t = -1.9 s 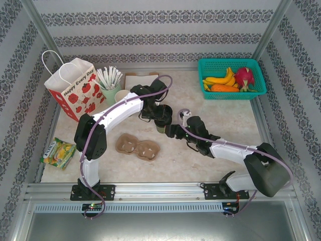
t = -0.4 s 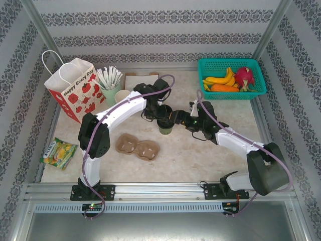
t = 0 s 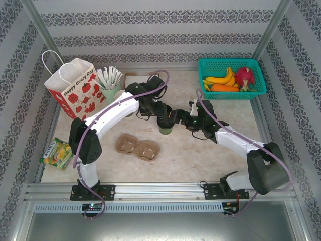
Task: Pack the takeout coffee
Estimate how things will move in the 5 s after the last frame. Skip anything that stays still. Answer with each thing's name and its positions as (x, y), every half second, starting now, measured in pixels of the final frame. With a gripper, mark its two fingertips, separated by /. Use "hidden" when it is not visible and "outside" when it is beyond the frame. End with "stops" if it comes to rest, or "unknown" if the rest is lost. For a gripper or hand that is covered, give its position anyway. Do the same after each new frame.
green coffee cup with black lid: (166, 125) (165, 125) (165, 125) (165, 125) (165, 125) (165, 125) (166, 125) (169, 117) (175, 103) (172, 94) (168, 86)
robot's left gripper: (151, 114)/(162, 114) (131, 121)/(149, 118) (133, 122)/(151, 119) (133, 124)/(151, 121) (134, 124)/(151, 120) (134, 124)/(152, 120) (134, 125)/(152, 121) (134, 120)/(151, 116) (119, 123)/(137, 116) (106, 138)/(123, 129) (109, 144)/(126, 137)
robot's right gripper: (170, 117)/(181, 123) (160, 119)/(175, 120) (160, 122)/(175, 122) (159, 122)/(175, 122) (159, 121)/(173, 121) (159, 122)/(174, 122) (159, 123)/(173, 123) (168, 119)/(181, 119) (172, 100)/(185, 103) (165, 85)/(177, 88) (162, 82)/(176, 86)

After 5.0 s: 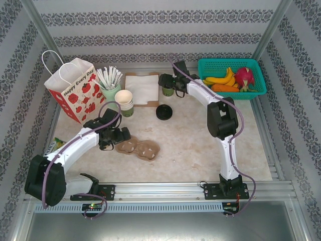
brown cardboard cup carrier: (137, 147) (139, 147) (157, 148) (180, 152) stops
paper bag with red print: (76, 90) (76, 90) (76, 90) (76, 90) (76, 90) (76, 90) (76, 90) (76, 90) (73, 97) (81, 114) (100, 120)
robot's left gripper: (110, 144)/(127, 137) (116, 145)/(132, 139) (137, 141)/(153, 138) (163, 137)/(180, 138) (131, 109)/(150, 106) (68, 98)/(86, 85) (48, 105)/(58, 88) (54, 95)/(60, 87) (55, 94)/(55, 94) (59, 106)/(59, 106) (79, 122)/(79, 122)
robot's right gripper: (162, 82)/(176, 86) (168, 79)/(183, 83) (189, 99)/(205, 103) (198, 105)/(214, 111) (192, 112)/(207, 119) (194, 109)/(209, 116) (200, 105)/(216, 112) (204, 111)/(220, 118) (204, 112)/(220, 119) (199, 112)/(215, 118) (194, 107)/(209, 114)

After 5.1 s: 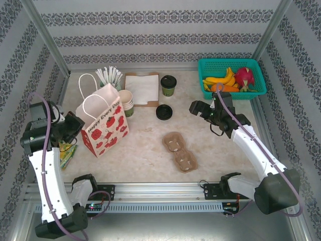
brown cardboard cup carrier: (180, 152) (181, 152) (183, 152) (183, 152) (183, 151) (190, 140) (193, 134) (193, 133) (193, 133) (193, 133) (201, 126)
paper bag with red print: (102, 120) (123, 124) (143, 128) (146, 129) (144, 129) (142, 129) (141, 129) (141, 129) (142, 130) (142, 130) (148, 131)
robot's left gripper: (83, 124)/(83, 123) (100, 129)/(100, 128) (119, 128)/(126, 124) (111, 123)/(127, 117) (105, 121)/(122, 115) (105, 118)/(122, 112) (109, 118)/(126, 113) (108, 121)/(126, 117) (108, 122)/(126, 119) (111, 124)/(129, 121) (123, 126)/(139, 124)
robot's right gripper: (193, 108)/(208, 115) (192, 116)/(206, 126) (183, 130)/(196, 142) (178, 140)/(189, 151) (181, 149)/(186, 156) (190, 140)/(194, 144) (189, 126)/(196, 126) (190, 131)/(197, 131) (188, 135)/(194, 136) (191, 134)/(193, 135) (202, 126)/(203, 126)

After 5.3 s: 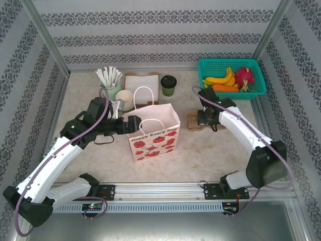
brown cardboard cup carrier: (207, 121) (201, 97) (188, 92) (171, 100) (154, 109) (157, 110) (158, 111) (159, 110) (159, 110) (163, 113) (164, 115)
paper bag with red print: (152, 131) (152, 131) (152, 131) (152, 131) (152, 131) (155, 126) (157, 124) (158, 125) (158, 125) (161, 127) (161, 127)
robot's left gripper: (126, 126)/(141, 124) (117, 107)/(136, 107) (135, 92)/(143, 92) (141, 93)/(141, 93) (141, 93)/(142, 93) (135, 92)/(142, 93) (130, 114)/(136, 119) (142, 120)/(150, 127) (143, 122)/(148, 127) (148, 126)/(148, 126) (153, 124)/(153, 124)
robot's right gripper: (206, 121)/(207, 121) (208, 96)/(209, 96) (179, 91)/(179, 92) (159, 100)/(160, 100) (157, 110)/(157, 110) (160, 113)/(160, 113) (161, 112)/(162, 112) (161, 112)/(162, 112) (162, 111)/(162, 112) (165, 114)/(165, 114) (167, 116)/(167, 116)

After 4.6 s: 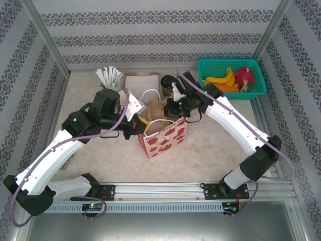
brown cardboard cup carrier: (164, 113) (165, 116) (165, 116) (164, 117) (165, 121) (164, 123) (164, 123) (164, 123) stops
paper bag with red print: (161, 128) (161, 127) (161, 127) (162, 125) (164, 127) (166, 128) (166, 128) (166, 127) stops
robot's left gripper: (149, 126)/(149, 126) (152, 121)/(155, 127) (133, 93)/(150, 105) (143, 86)/(143, 87) (149, 85)/(149, 85) (138, 88)/(150, 95) (146, 110)/(156, 117) (154, 116)/(155, 117) (166, 128)/(166, 128) (167, 126)/(167, 126) (163, 116)/(166, 125)
robot's right gripper: (166, 115)/(166, 115) (167, 115)/(167, 115) (167, 116)/(167, 116) (167, 117)/(168, 117) (169, 122)/(169, 122) (168, 123)/(169, 123) (168, 123)/(168, 123) (168, 123)/(168, 123) (167, 121)/(167, 121) (169, 123)/(170, 123) (171, 127)/(171, 127)

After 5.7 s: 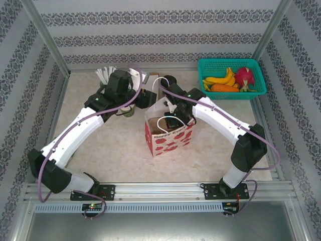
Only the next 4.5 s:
brown cardboard cup carrier: (165, 127) (164, 128) (164, 130) (164, 131) (164, 132) hidden hidden hidden hidden (160, 134)
paper bag with red print: (169, 127) (167, 125) (165, 124) (163, 123) (163, 123) (163, 123) (163, 123) (161, 124) (159, 126) (161, 128)
robot's left gripper: (146, 92)/(156, 96) (154, 91)/(154, 91) (150, 91)/(150, 91) (148, 90)/(148, 90) (147, 89)/(147, 89) (147, 89)/(147, 89) (147, 90)/(147, 90) (147, 92)/(147, 92) (146, 94)/(146, 94) (147, 96)/(147, 96)
robot's right gripper: (170, 127)/(171, 127) (169, 129)/(170, 129) (167, 132)/(167, 132) (165, 132)/(167, 131) (165, 129)/(167, 129) (167, 136)/(167, 136) (166, 138)/(168, 137) (154, 126)/(163, 123) (152, 118)/(168, 110) (158, 106)/(173, 95)

